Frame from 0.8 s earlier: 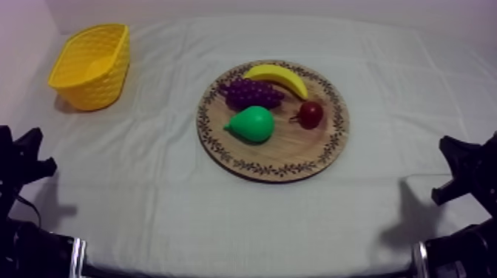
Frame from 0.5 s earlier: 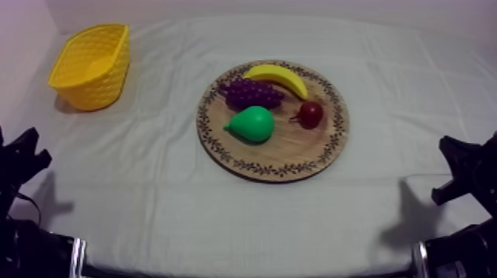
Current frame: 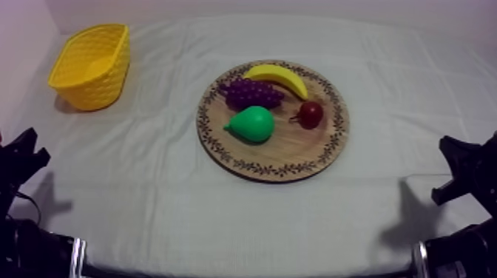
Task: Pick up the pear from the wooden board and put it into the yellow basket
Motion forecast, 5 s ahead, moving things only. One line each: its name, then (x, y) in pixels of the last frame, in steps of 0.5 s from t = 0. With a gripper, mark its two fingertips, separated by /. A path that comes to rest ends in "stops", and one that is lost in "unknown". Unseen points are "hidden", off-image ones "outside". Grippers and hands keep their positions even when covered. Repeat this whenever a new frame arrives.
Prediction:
robot's left gripper: (27, 131)/(27, 131) (11, 113)/(11, 113) outside outside outside (45, 6)/(45, 6) (78, 16)/(78, 16) (130, 36)/(130, 36) (194, 70)/(196, 73) (219, 78)/(235, 122) (234, 84)/(255, 137)

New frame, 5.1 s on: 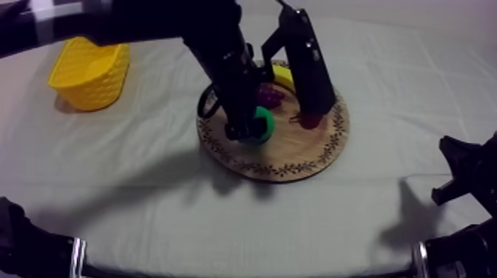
green toy pear: (252, 124) (252, 124) (252, 124) (246, 118) (213, 89) (148, 49) (84, 8) (76, 29) (78, 77) (84, 88) (86, 88)
robot's left gripper: (236, 87)/(257, 138) (244, 103)/(262, 148) (245, 111)/(261, 153) (247, 116)/(260, 142) (216, 81)/(234, 106) outside outside (69, 18)/(93, 21) (46, 18)/(84, 19) outside outside

